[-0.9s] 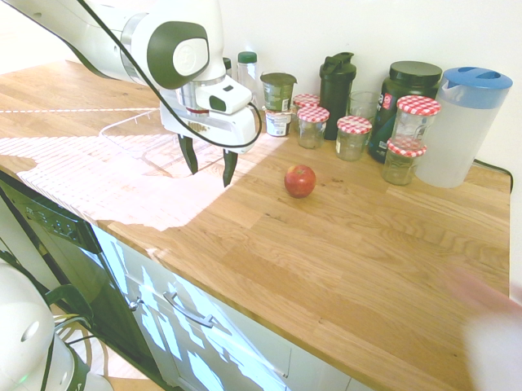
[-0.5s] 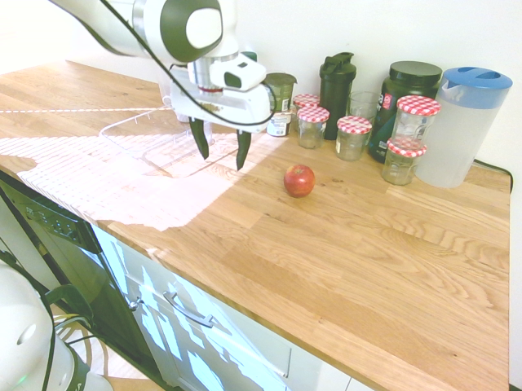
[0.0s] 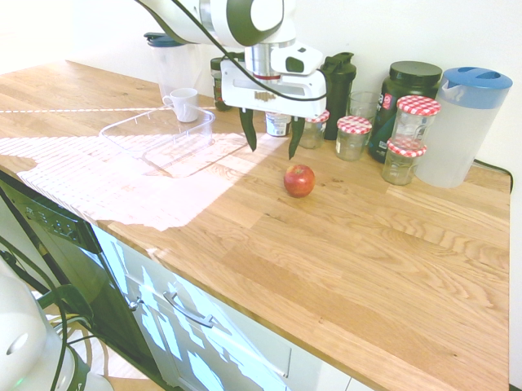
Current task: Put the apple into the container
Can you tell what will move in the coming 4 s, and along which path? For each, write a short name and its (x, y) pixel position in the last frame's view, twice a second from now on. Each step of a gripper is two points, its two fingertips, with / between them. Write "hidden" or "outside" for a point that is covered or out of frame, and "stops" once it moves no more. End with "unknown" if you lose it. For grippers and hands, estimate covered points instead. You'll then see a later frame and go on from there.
red apple: (299, 181) (299, 181) (298, 180) (298, 180) (287, 147) (226, 101) (159, 107) (169, 121) (177, 134)
robot gripper: (254, 151)/(290, 158) (273, 173)/(309, 180) (275, 179)/(310, 186) (278, 182)/(309, 188) (270, 150)/(299, 156) (209, 105)/(237, 108) (144, 109)/(169, 112) (153, 123)/(179, 126) (162, 135)/(188, 138)

